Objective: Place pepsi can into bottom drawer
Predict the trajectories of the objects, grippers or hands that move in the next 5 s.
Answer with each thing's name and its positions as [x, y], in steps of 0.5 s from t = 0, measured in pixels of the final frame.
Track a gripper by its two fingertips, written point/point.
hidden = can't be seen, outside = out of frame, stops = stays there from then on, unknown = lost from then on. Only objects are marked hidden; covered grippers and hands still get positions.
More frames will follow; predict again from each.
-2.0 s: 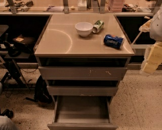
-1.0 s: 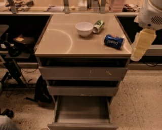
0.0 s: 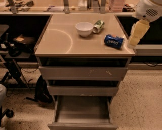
blue pepsi can: [114, 41] [114, 41] [114, 41] [114, 41] [114, 41] [114, 41] [114, 42] [115, 42] [121, 40] [139, 34] [148, 27]
robot gripper with yellow fingers: [131, 47]/[130, 40] [125, 44]/[125, 36] [119, 43]/[120, 36] [116, 45]/[118, 37] [113, 47]/[116, 38] [110, 48]/[114, 39] [110, 47]/[114, 39] [112, 46]/[115, 39] [117, 45]/[121, 37] [132, 40]/[136, 31] [140, 34]/[145, 23]

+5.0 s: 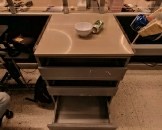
blue pepsi can: [148, 27] [150, 35] [153, 57] [151, 73] [144, 86] [121, 103] [102, 117] [98, 118] [100, 115] [101, 112] [101, 110]
robot gripper with yellow fingers: [140, 34]/[145, 23] [142, 41]/[147, 30] [145, 62]/[150, 50] [144, 78]/[149, 66] [137, 91]/[142, 79] [116, 108]/[120, 98] [99, 121]/[102, 113] [95, 121]/[98, 114] [96, 118]/[99, 111] [98, 115]/[101, 108] [97, 112]/[100, 106]

